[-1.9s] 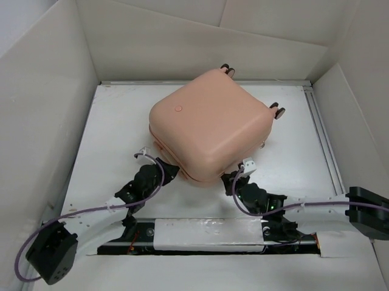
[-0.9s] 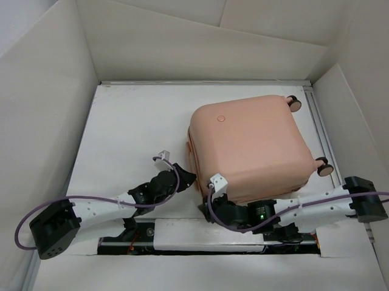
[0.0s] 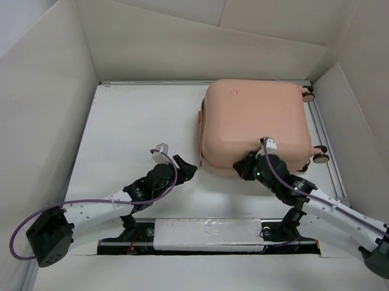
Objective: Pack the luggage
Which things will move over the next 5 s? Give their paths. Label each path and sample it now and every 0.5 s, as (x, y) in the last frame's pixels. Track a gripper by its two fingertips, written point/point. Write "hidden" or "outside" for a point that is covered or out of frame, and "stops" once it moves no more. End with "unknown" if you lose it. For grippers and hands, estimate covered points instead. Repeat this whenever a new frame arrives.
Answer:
pink hard-shell suitcase: (256, 127) (257, 115) (257, 115) (257, 116) (233, 117) (216, 116) (218, 116) (222, 116) (224, 116) (243, 121) (250, 125)
robot's left gripper: (186, 169)/(195, 166) (177, 133)/(186, 127) (198, 117)/(206, 112) (207, 116)/(209, 115) (188, 144)/(190, 143) (182, 159)/(184, 158) (200, 166)/(203, 164) (206, 166)/(209, 165) (208, 166)/(211, 165) (213, 167)/(215, 165) (205, 161)/(215, 157)
robot's right gripper: (235, 165)/(235, 165) (245, 165)/(252, 166) (249, 167)/(255, 169) (254, 168)/(260, 170) (260, 158)/(265, 159) (251, 133)/(257, 133) (225, 184)/(235, 179) (230, 175)/(241, 173) (230, 176)/(230, 176) (224, 184)/(225, 184) (208, 176)/(221, 169)

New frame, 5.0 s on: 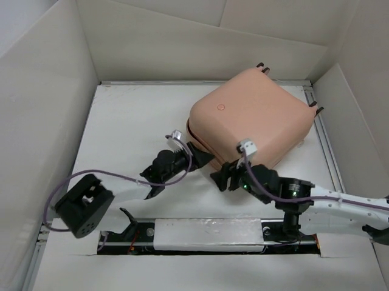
pink hard-shell suitcase: (250, 125) (250, 125) (245, 123) (218, 114) (207, 111) (206, 110) (207, 110) (208, 110) (205, 111) (208, 116) (211, 109)
robot's left gripper: (204, 158)/(213, 155) (166, 125)/(177, 116) (182, 120)/(190, 110) (164, 142)/(168, 135) (159, 143)/(167, 139) (154, 152)/(163, 146) (160, 145)/(165, 142) (162, 141)/(165, 139) (162, 142)/(165, 140) (158, 146)/(161, 144) (207, 174)/(208, 174)
robot's right gripper: (211, 172)/(223, 166) (319, 133)/(319, 133) (287, 149)/(287, 149) (256, 110)/(258, 110) (255, 104)/(261, 102) (225, 172)/(235, 167) (225, 162)/(238, 159) (230, 158)/(230, 158) (222, 160)/(222, 160) (214, 173)/(214, 173) (241, 151)/(242, 151)

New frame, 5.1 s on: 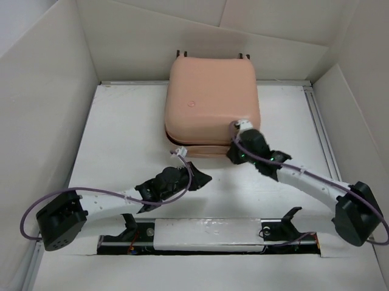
pink hard-shell suitcase: (212, 107) (186, 112) (185, 112) (185, 112) (185, 112) (193, 117) (202, 122) stops
robot's left gripper: (210, 176)/(211, 176) (186, 165)/(197, 162) (176, 131)/(195, 123) (122, 97)/(132, 82) (127, 95)/(138, 83) (153, 124)/(162, 117) (139, 113)/(153, 101) (157, 110)/(174, 103) (162, 106)/(180, 100) (201, 96)/(220, 96) (143, 109)/(145, 108)
robot's right gripper: (226, 155)/(226, 154) (247, 137)/(247, 137) (234, 151)/(241, 149) (237, 147)/(239, 147) (237, 146)/(238, 146) (252, 118)/(255, 119) (251, 120)/(263, 120) (238, 131)/(253, 128) (233, 122)/(245, 119) (247, 121)/(256, 118) (263, 128)/(263, 128)

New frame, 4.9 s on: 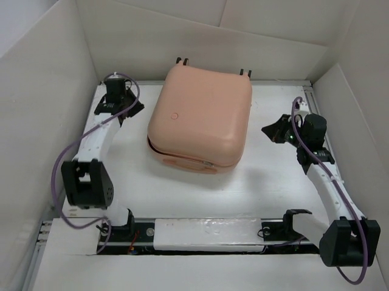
pink hard-shell suitcase: (201, 119) (202, 119) (196, 116) (196, 116) (196, 116) (208, 124) (207, 132) (197, 135) (198, 135) (200, 135) (209, 128)
robot's left gripper: (141, 108)/(143, 106) (155, 113)/(156, 113) (213, 158)/(215, 158) (123, 83)/(129, 77) (148, 128)/(151, 124) (160, 150)/(163, 146) (153, 171)/(162, 165) (145, 119)/(160, 105) (148, 132)/(161, 121) (153, 136)/(166, 128) (173, 129)/(193, 119)
robot's right gripper: (262, 128)/(262, 128) (245, 140)/(245, 140) (246, 126)/(246, 126) (256, 120)/(256, 120) (238, 135)/(238, 135) (245, 131)/(252, 132) (248, 136)/(257, 136) (243, 136)/(255, 135) (251, 126)/(264, 127) (236, 128)/(246, 126) (242, 108)/(252, 107)

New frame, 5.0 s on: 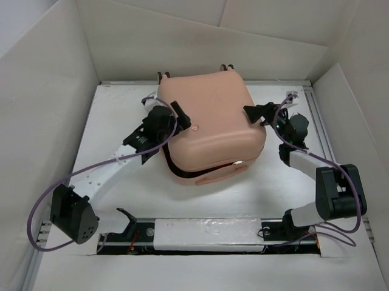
pink hard-shell suitcase: (210, 127) (248, 124) (249, 124) (249, 124) (249, 124) (249, 124) (245, 123) (238, 121) (231, 124) (214, 119) (209, 120)
robot's left gripper: (173, 129)/(193, 119) (260, 140)/(273, 145) (182, 133)/(202, 127) (171, 106)/(186, 94) (191, 100)/(202, 87) (198, 92)/(201, 86) (190, 93)/(192, 85) (186, 85)/(188, 77) (175, 112)/(178, 104) (161, 98)/(163, 90) (156, 87)/(157, 79)
robot's right gripper: (242, 108)/(252, 107) (230, 122)/(235, 116) (247, 118)/(255, 116) (262, 123)/(278, 120) (259, 143)/(274, 140) (260, 148)/(276, 144) (279, 154)/(287, 158) (289, 162)/(289, 162) (266, 167)/(266, 167) (243, 167)/(246, 168) (269, 142)/(274, 145)

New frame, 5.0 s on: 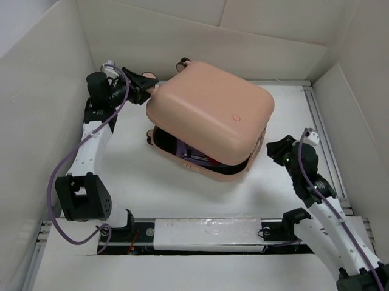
pink hard-shell suitcase: (209, 120) (207, 120) (203, 120) (195, 119) (191, 122) stops
robot's left gripper: (155, 88)/(157, 80) (152, 118)/(154, 111) (146, 105)/(148, 97) (139, 100)/(140, 92) (135, 122)/(136, 114) (117, 114)/(128, 99) (138, 153)/(141, 151) (147, 166)/(151, 163) (120, 104)/(128, 101) (151, 113)/(159, 109) (156, 171)/(161, 168)
robot's right gripper: (268, 143)/(274, 146) (266, 144)/(266, 144) (240, 150)/(240, 150) (228, 150)/(228, 150) (227, 156)/(232, 157) (228, 157)/(234, 159) (251, 137)/(251, 137) (245, 137)/(252, 137) (244, 138)/(249, 138) (242, 137)/(247, 136) (244, 134)/(244, 134)

